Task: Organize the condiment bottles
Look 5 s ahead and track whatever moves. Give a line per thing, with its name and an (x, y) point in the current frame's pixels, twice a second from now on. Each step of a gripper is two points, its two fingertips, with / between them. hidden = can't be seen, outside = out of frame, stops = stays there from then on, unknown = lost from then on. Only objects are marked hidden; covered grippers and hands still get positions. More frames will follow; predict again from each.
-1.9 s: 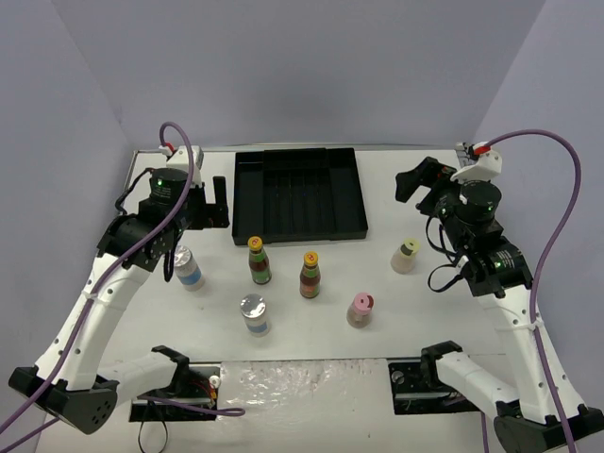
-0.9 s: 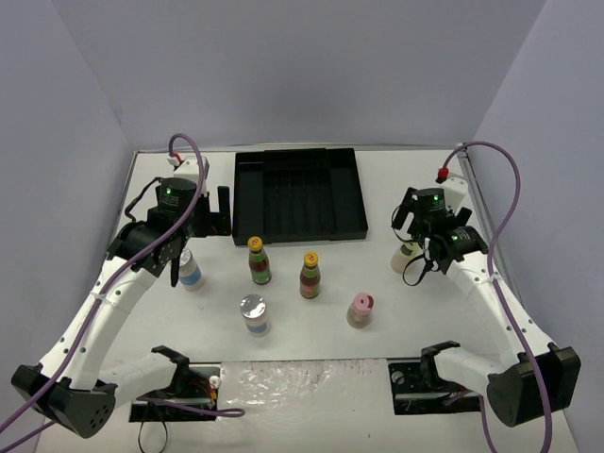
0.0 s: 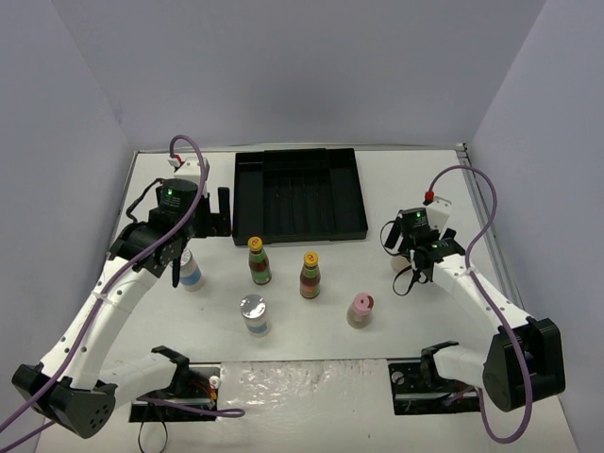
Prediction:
yellow-capped spice shaker: (405, 256) (405, 256) (404, 252) (383, 177) (353, 157) (341, 156) (341, 160) (343, 166) stops
robot's right gripper: (397, 241)/(425, 255) (396, 244)/(421, 257) (402, 245)/(414, 251) (387, 165)/(399, 171) (343, 148)/(355, 151) (338, 149)/(350, 152) (340, 156)/(351, 158) (339, 161)/(353, 165) (335, 166)/(361, 172) (344, 200)/(376, 206) (347, 255)/(379, 260)

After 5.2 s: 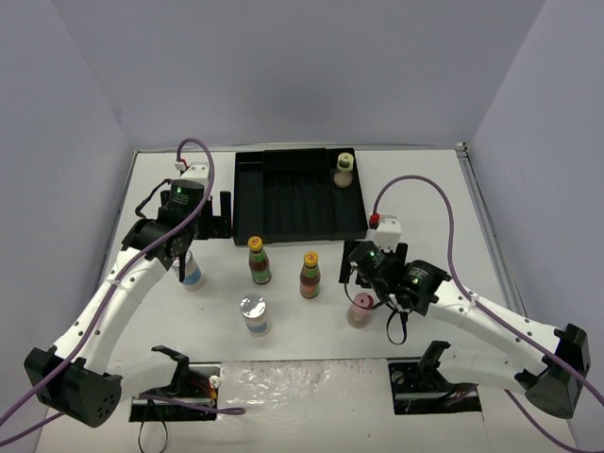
pink-capped spice shaker: (361, 310) (361, 310) (361, 310) hidden hidden hidden hidden (347, 193) (346, 205) stops
robot's right gripper: (345, 268)/(377, 272) (346, 292)/(376, 296) (343, 305)/(371, 310) (353, 304)/(369, 308) (354, 300)/(368, 303) (361, 215)/(376, 221) (343, 176)/(357, 180) (341, 186)/(354, 189) (341, 197)/(353, 200) (339, 199)/(361, 204) (342, 186)/(367, 192)

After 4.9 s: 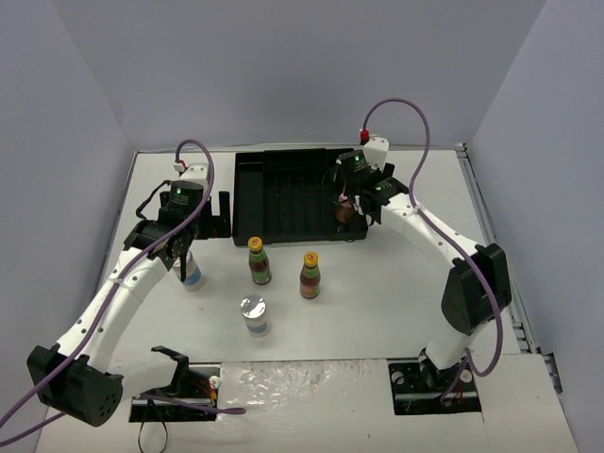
sauce bottle with red label: (310, 276) (310, 276) (310, 276) (310, 276) (310, 276) (310, 276) (310, 276) (311, 271) (317, 233) (309, 170) (324, 146)
robot's right gripper: (345, 185)/(369, 192) (327, 221)/(354, 223) (317, 249)/(344, 246) (304, 259)/(330, 255) (300, 264)/(323, 260) (298, 267)/(320, 263) (301, 267)/(319, 264) (304, 266)/(315, 264) (313, 216)/(325, 216) (304, 149)/(315, 150) (322, 129)/(332, 131)

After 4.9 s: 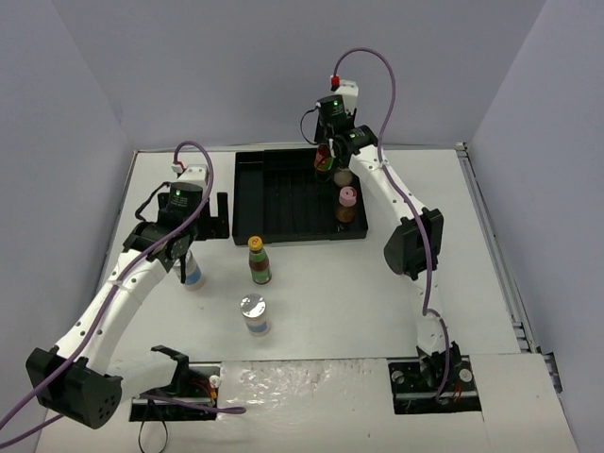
sauce bottle with red label: (325, 147) (316, 142) (314, 141) (315, 142) (316, 145) (317, 145) hidden hidden (317, 145) stops
robot's left gripper: (189, 223)/(225, 223) (189, 223)/(225, 223) (190, 224)/(225, 224) (191, 224)/(226, 224) (191, 225)/(227, 225) (191, 225)/(227, 225) (191, 225)/(227, 225) (192, 225)/(228, 226) (198, 225)/(233, 227) (222, 228)/(256, 235) (232, 232)/(265, 242)
robot's right gripper: (323, 132)/(332, 134) (316, 127)/(326, 129) (313, 127)/(323, 128) (316, 130)/(325, 132) (316, 133)/(325, 134) (312, 134)/(321, 135) (304, 142)/(324, 144) (310, 136)/(332, 139) (317, 140)/(341, 145) (326, 171)/(352, 178) (336, 191)/(362, 198)

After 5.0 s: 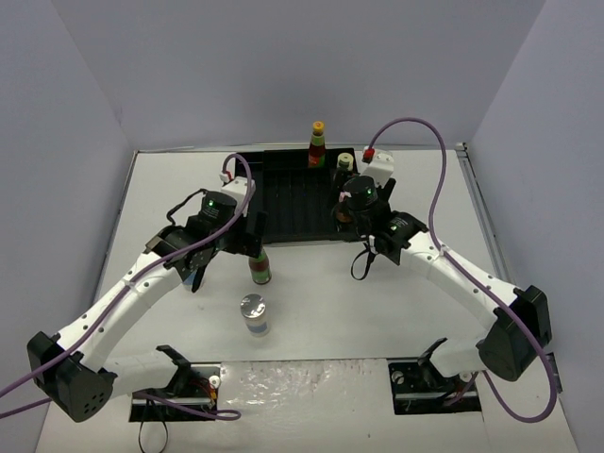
sauce bottle with green label: (259, 261) (259, 261) (259, 261) (259, 261) (259, 261) (260, 251) (267, 214) (271, 168) (273, 147) stops
robot's left gripper: (231, 231)/(264, 241) (240, 237)/(272, 247) (246, 244)/(276, 253) (245, 246)/(273, 254) (252, 251)/(268, 255) (254, 252)/(264, 255) (262, 205)/(272, 208) (275, 151)/(284, 153) (271, 137)/(280, 138) (280, 125)/(288, 127) (277, 131)/(284, 132)
robot's right gripper: (335, 191)/(361, 198) (340, 197)/(366, 205) (344, 201)/(369, 209) (344, 205)/(370, 213) (345, 207)/(371, 214) (348, 211)/(374, 218) (354, 214)/(381, 221) (361, 225)/(387, 232) (359, 232)/(385, 238) (360, 236)/(386, 242) (362, 239)/(387, 245)

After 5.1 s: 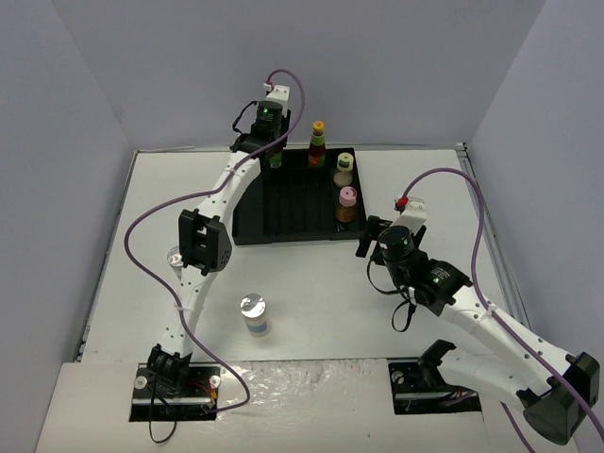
silver-lidded jar with blue label: (255, 314) (255, 314) (255, 314) (255, 314) (255, 314) (255, 314) (255, 314) (255, 314) (255, 308) (254, 275) (250, 197)
robot's left gripper: (275, 130)/(283, 131) (276, 134)/(284, 135) (271, 137)/(292, 138) (263, 135)/(288, 137) (256, 189)/(289, 196) (213, 269)/(248, 274) (238, 293)/(270, 303) (244, 304)/(275, 313) (248, 307)/(267, 312) (253, 239)/(275, 243) (234, 155)/(254, 155)
robot's right gripper: (361, 239)/(387, 245) (362, 243)/(387, 249) (362, 247)/(387, 253) (364, 247)/(390, 253) (370, 251)/(397, 258) stops

